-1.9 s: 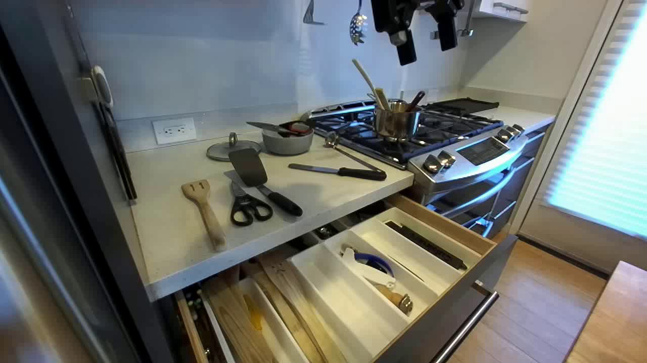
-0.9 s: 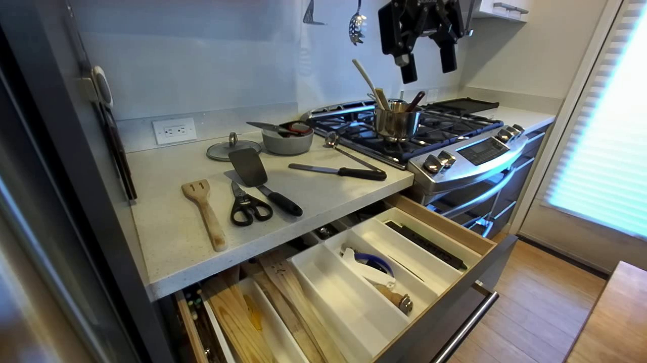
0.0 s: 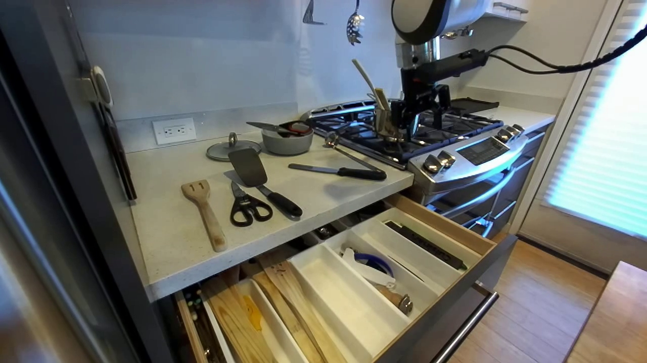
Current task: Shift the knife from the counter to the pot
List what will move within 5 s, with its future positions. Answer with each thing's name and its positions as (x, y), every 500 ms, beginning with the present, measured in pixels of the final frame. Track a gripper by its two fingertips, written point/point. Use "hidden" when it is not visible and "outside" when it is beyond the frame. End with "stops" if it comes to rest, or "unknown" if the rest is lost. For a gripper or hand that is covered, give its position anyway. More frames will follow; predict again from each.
gripper: (437, 129)/(409, 141) (422, 124)/(396, 137) (391, 123)/(371, 133) (363, 142)/(346, 149) (373, 159)/(357, 164) (389, 151)/(374, 161) (371, 150)/(361, 162) (347, 152)/(342, 167) (349, 166)/(345, 178) (356, 174)/(352, 182) (358, 173)/(355, 177)

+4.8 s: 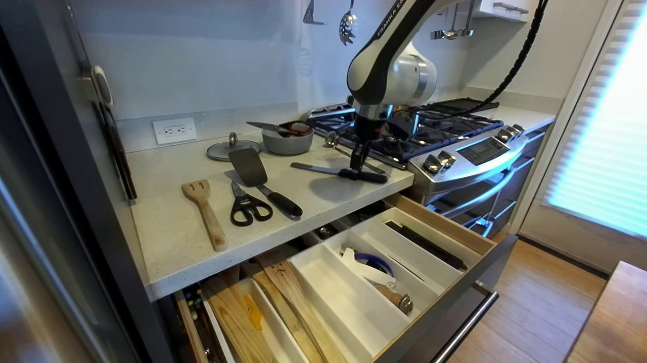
black-handled knife: (343, 172) (343, 165) (352, 162) (389, 163) (418, 154) (450, 130) (487, 98) (489, 72) (492, 46) (492, 33) (476, 31)
gripper: (356, 175)/(354, 179) (354, 167)/(353, 172) (353, 161)/(351, 169) (404, 178)/(398, 184) (431, 166)/(424, 170) (456, 148)/(446, 151) (506, 107)/(495, 111) (497, 58)/(487, 63) (497, 47)/(488, 51) (501, 36)/(493, 38) (473, 28)/(465, 28)

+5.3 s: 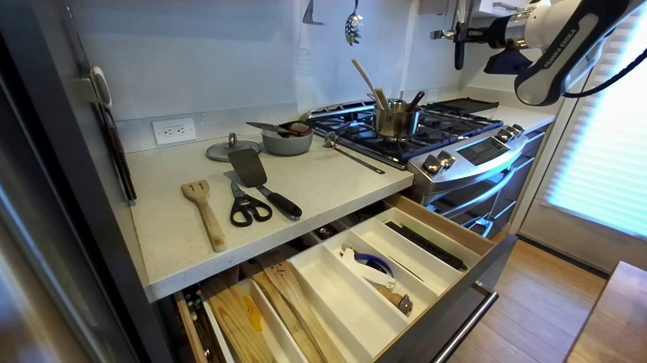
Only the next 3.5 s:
black-handled knife: (460, 31) (438, 40) (421, 58) (405, 76) (396, 89) (392, 97) (386, 106) (384, 108)
gripper: (461, 39)/(454, 39) (439, 49)/(433, 48) (404, 65)/(398, 63) (401, 88)/(396, 85) (400, 102)/(395, 100) (403, 108)/(391, 104) (414, 97)/(395, 91) (437, 44)/(416, 38)

